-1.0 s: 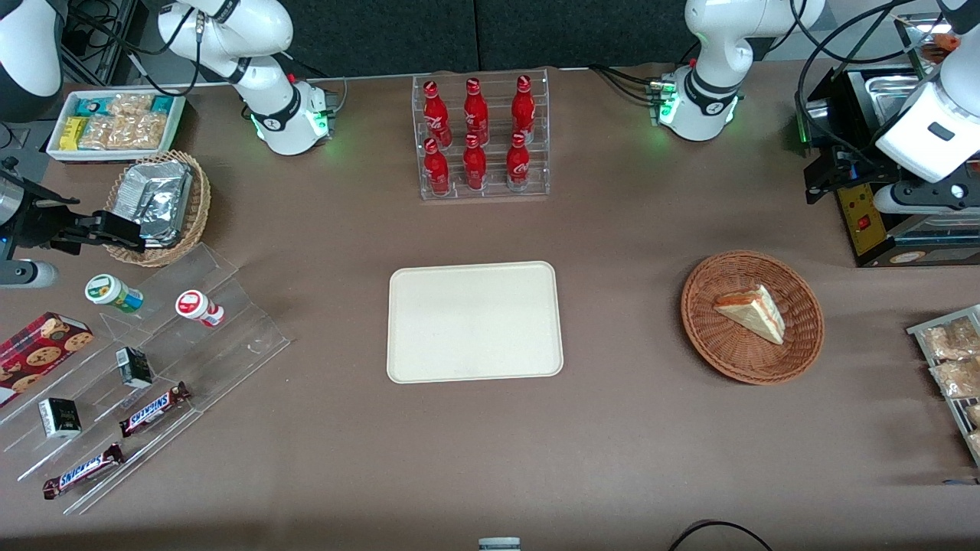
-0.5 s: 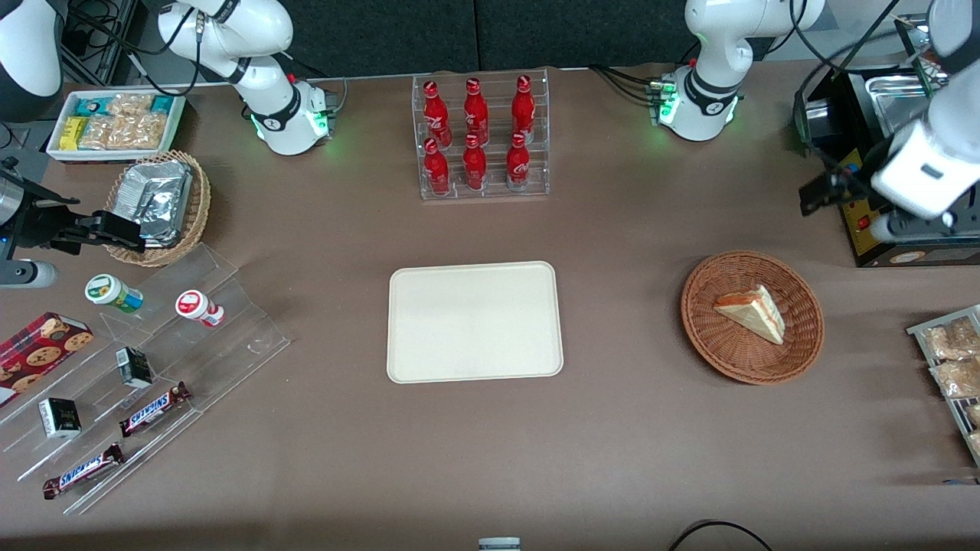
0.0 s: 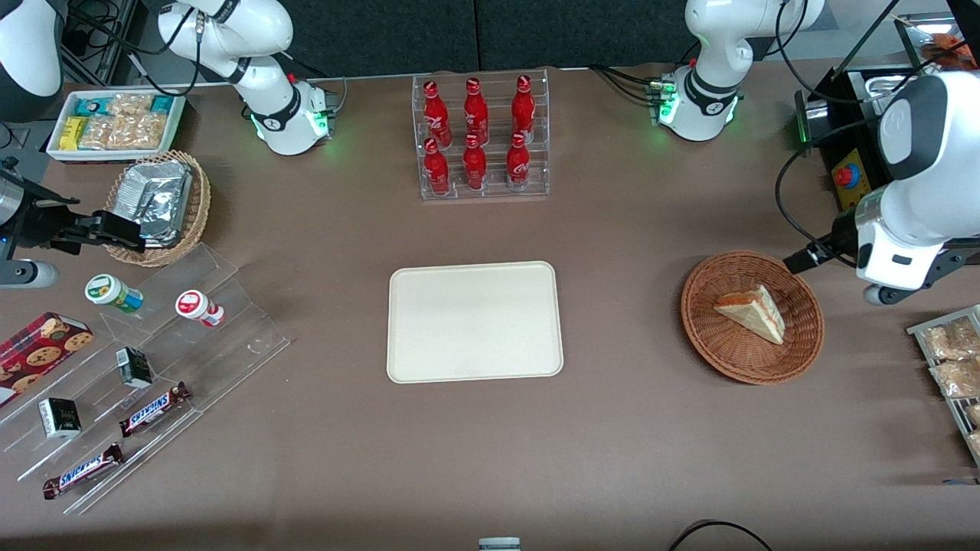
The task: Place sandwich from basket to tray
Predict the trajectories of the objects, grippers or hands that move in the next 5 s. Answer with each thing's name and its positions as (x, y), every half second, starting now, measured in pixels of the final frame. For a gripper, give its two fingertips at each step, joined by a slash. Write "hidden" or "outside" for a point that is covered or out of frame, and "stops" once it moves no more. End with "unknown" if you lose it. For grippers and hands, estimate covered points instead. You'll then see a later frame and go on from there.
triangular sandwich: (753, 312) (753, 312) (754, 312) (754, 309) (731, 304) (656, 297) (554, 298) (498, 310) (488, 316) stops
gripper: (790, 264)/(834, 238) (784, 302)/(804, 264) (758, 321)/(774, 284) (748, 318)/(760, 290) (752, 309)/(760, 296) (649, 287)/(656, 281) (545, 272)/(555, 269) (491, 287)/(500, 287) (487, 305)/(496, 305) (488, 309)/(496, 309) (471, 313)/(508, 312)

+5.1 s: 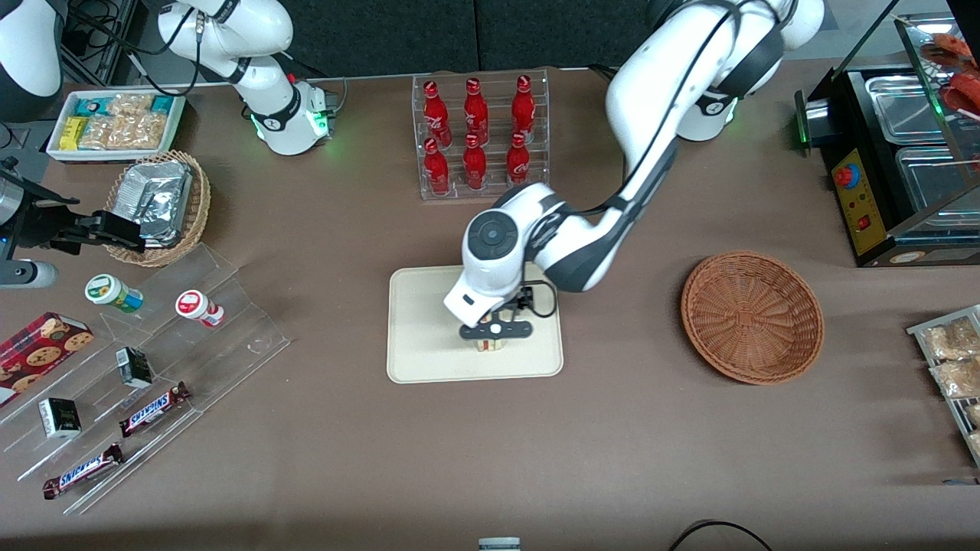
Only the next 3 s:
gripper: (473, 313)/(514, 311) (549, 282)/(600, 279) (712, 244)/(771, 247) (759, 234)/(819, 234) (803, 234)/(865, 231) (827, 193)/(895, 189) (822, 191)/(890, 187)

